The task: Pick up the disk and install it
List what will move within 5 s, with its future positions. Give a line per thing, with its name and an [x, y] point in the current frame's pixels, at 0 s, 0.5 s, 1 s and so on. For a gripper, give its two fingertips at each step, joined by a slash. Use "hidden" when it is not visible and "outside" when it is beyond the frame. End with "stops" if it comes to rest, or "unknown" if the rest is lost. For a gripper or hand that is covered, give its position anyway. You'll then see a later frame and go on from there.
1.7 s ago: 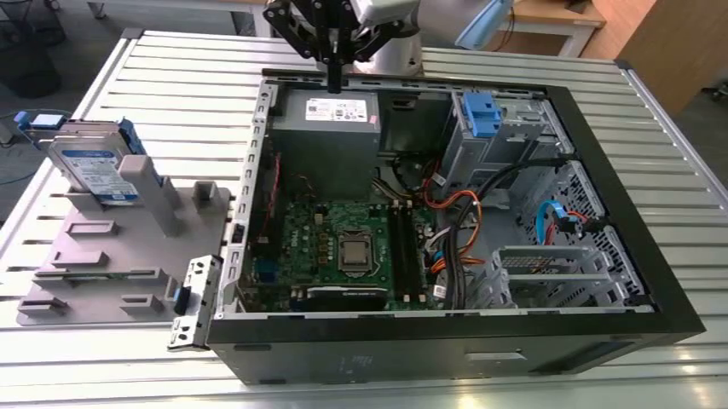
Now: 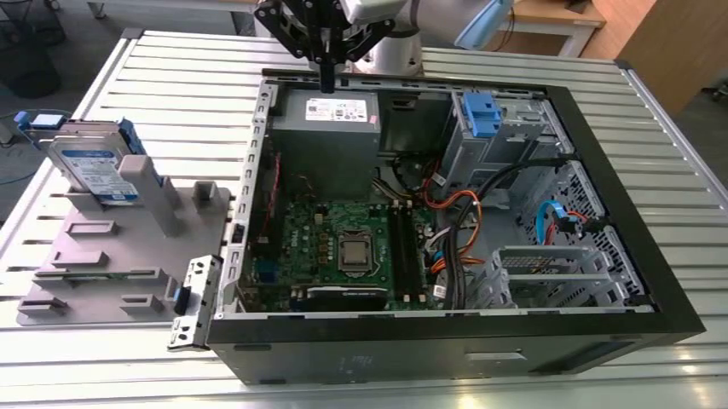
black robot gripper: [324, 92]/[331, 92] [319, 92]/[326, 92] [314, 91]/[321, 91] [309, 91]/[316, 91] [305, 91]/[312, 91] [301, 91]/[308, 91] [297, 91]/[304, 91] [296, 91]/[303, 91] [296, 91]/[303, 91] [292, 91]/[299, 91] [278, 91]/[285, 91]

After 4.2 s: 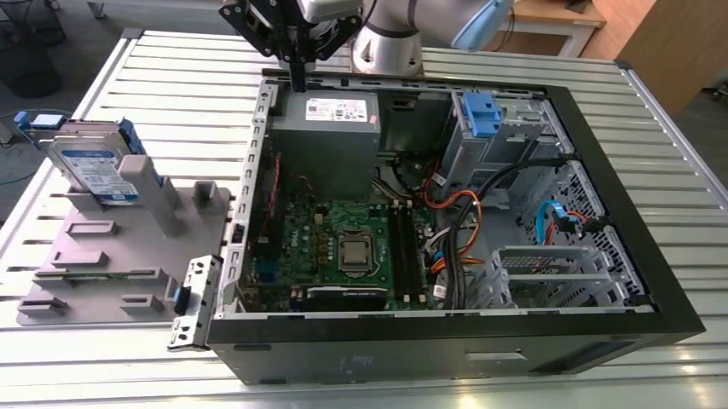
black robot gripper: [296, 91]/[303, 91] [287, 91]/[293, 91] [273, 91]/[280, 91] [260, 91]/[267, 91] [248, 91]/[255, 91] [235, 91]/[242, 91] [222, 92]/[229, 92] [209, 92]/[216, 92] [197, 93]/[204, 93] [187, 93]/[194, 93] [179, 93]/[186, 93]

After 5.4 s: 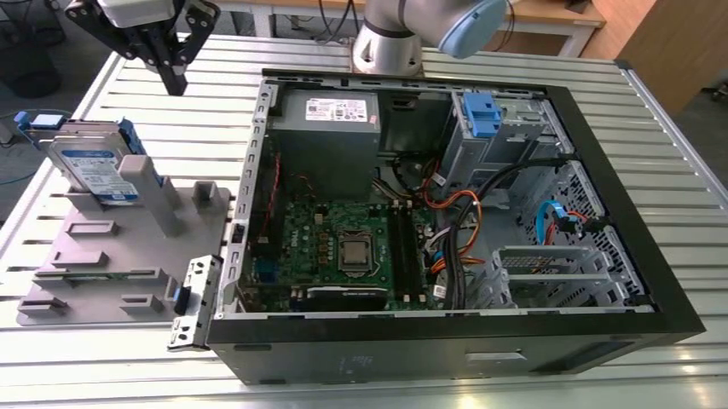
black robot gripper: [173, 93]/[180, 93] [171, 93]/[178, 93] [167, 94]/[174, 94] [162, 94]/[169, 94] [161, 94]/[168, 94] [160, 94]/[167, 94] [154, 94]/[161, 94] [143, 94]/[150, 94] [132, 94]/[139, 94] [121, 94]/[129, 94] [111, 94]/[119, 94]

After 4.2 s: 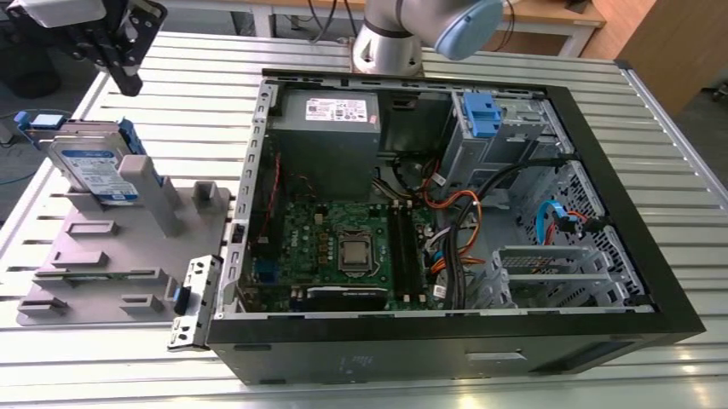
black robot gripper: [127, 94]/[134, 94] [117, 94]/[125, 94] [108, 95]/[116, 95] [99, 95]/[106, 96] [91, 96]/[98, 97] [83, 98]/[90, 99] [80, 98]/[86, 99] [80, 99]/[86, 100] [78, 102]/[85, 103] [75, 106]/[82, 107] [71, 109]/[78, 110]

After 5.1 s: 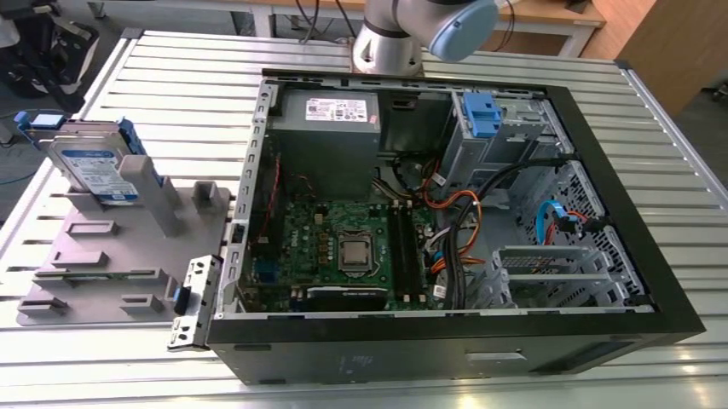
black robot gripper: [71, 109]/[77, 110] [69, 113]/[76, 114] [67, 116]/[73, 118] [64, 119]/[71, 120] stops

